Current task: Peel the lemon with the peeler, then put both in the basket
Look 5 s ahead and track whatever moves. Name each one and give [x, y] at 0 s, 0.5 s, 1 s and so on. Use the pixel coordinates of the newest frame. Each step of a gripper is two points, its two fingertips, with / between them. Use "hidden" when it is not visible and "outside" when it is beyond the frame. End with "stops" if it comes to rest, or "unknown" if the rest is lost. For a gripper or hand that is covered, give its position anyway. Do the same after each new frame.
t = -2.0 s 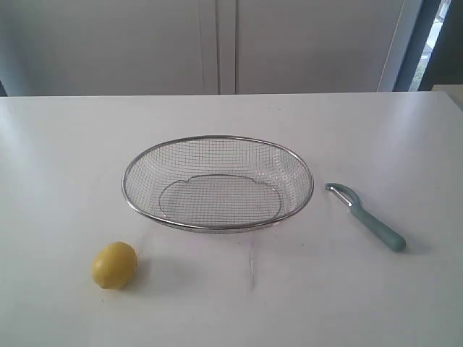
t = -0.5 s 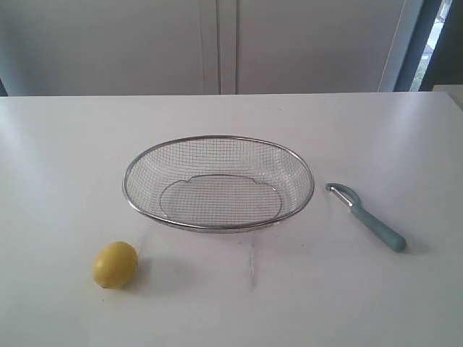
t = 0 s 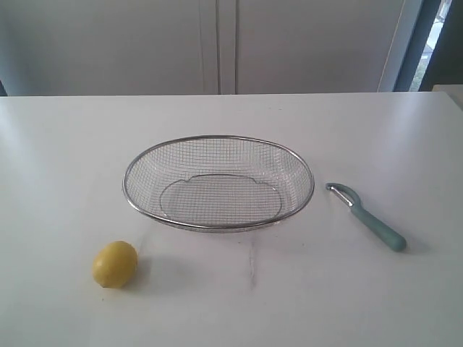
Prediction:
robot's right gripper: outside outside outside outside outside outside outside outside [455, 135]/[455, 135] [412, 178]/[412, 178] [396, 207]/[397, 207]

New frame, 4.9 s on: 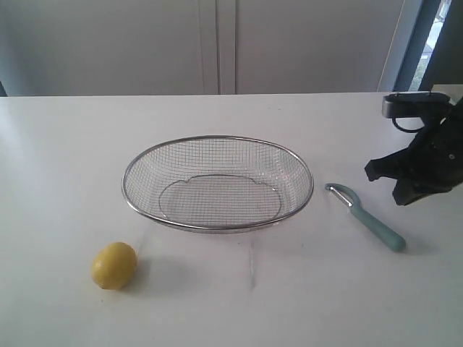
teal peeler: [366, 217] [366, 217] [366, 217] [365, 218] [364, 218] [365, 218] [365, 218] [366, 217] [368, 205] [375, 176] [389, 154]
robot's right gripper: [398, 201]/[398, 201] [379, 219]/[379, 219] [370, 220]/[384, 216] [367, 237]/[381, 232] [367, 237]/[381, 232] [365, 239]/[384, 232] [365, 239]/[384, 232] [365, 241]/[383, 234] [368, 234]/[382, 228] [374, 197]/[389, 192] [386, 177]/[404, 173]

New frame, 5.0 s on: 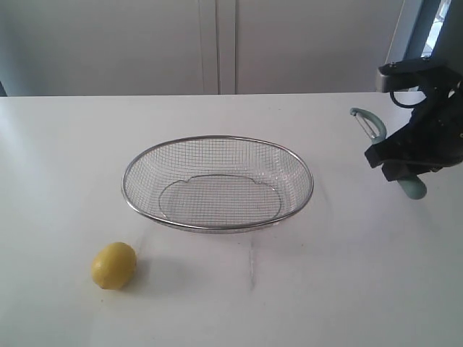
robot's right gripper: [386, 177]/[404, 173] [386, 180]/[405, 177] [386, 180]/[405, 177] [387, 182]/[405, 178] stops

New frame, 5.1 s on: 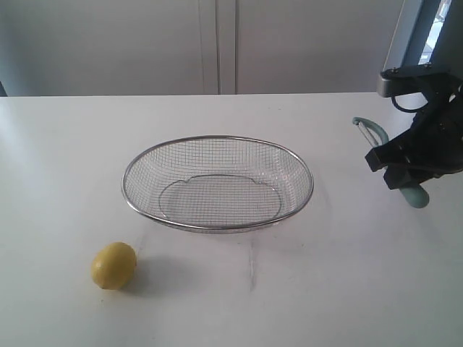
robot's left gripper: outside outside [34, 262]/[38, 263] [80, 256]/[83, 256] [100, 236]/[104, 236] [80, 232]/[121, 241] [82, 247]/[125, 264] [91, 252]/[132, 269] [92, 266]/[133, 282] [93, 265]/[133, 283] [94, 271]/[130, 289]

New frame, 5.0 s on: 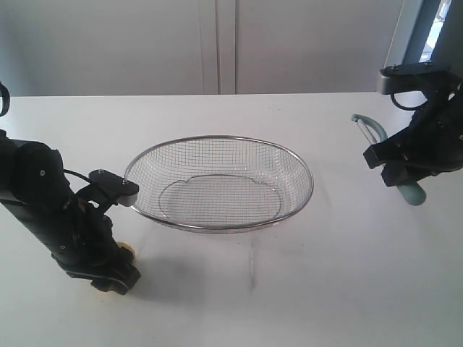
yellow lemon: [114, 265] [109, 262] [98, 246] [86, 228] [97, 203] [135, 174] [173, 145] [186, 133] [194, 129] [196, 127] [197, 126]
teal peeler: [390, 159] [389, 157] [389, 156] [389, 156] [385, 156] [373, 155] [361, 155] [301, 162] [260, 170] [253, 160] [254, 148]
robot's left gripper: [94, 271]/[130, 289] [88, 278]/[124, 296] [78, 249]/[116, 268] [63, 239]/[102, 259] [62, 211]/[102, 232] [102, 187]/[138, 207] [165, 157]/[196, 174] [178, 143]/[208, 159] [189, 138]/[217, 159] stops
robot's right gripper: [385, 183]/[404, 180] [384, 180]/[403, 177] [384, 180]/[403, 177] [384, 180]/[403, 177] [384, 180]/[403, 177] [384, 180]/[402, 177] [366, 180]/[384, 178] [295, 184]/[310, 182] [257, 198]/[270, 195] [250, 195]/[263, 193] [253, 173]/[266, 170]

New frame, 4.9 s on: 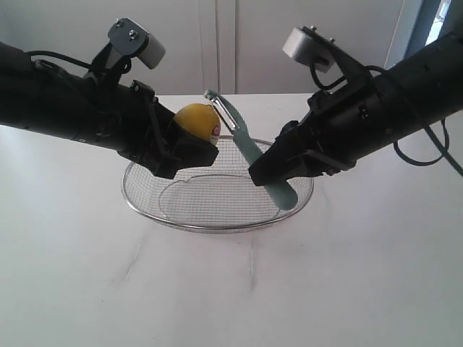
teal peeler: [252, 150] [259, 148] [254, 168] [248, 172] [249, 154] [251, 146] [257, 165] [252, 166] [253, 153] [259, 148] [255, 163]
robot's right gripper: [252, 178]/[265, 176] [260, 175]/[273, 171] [249, 196]/[262, 194] [245, 198]/[258, 196] [248, 181]/[261, 177] [253, 172]/[266, 168] [256, 191]/[269, 187] [250, 192]/[263, 189] [251, 179]/[265, 176] [258, 177]/[272, 173] [254, 188]/[268, 186]

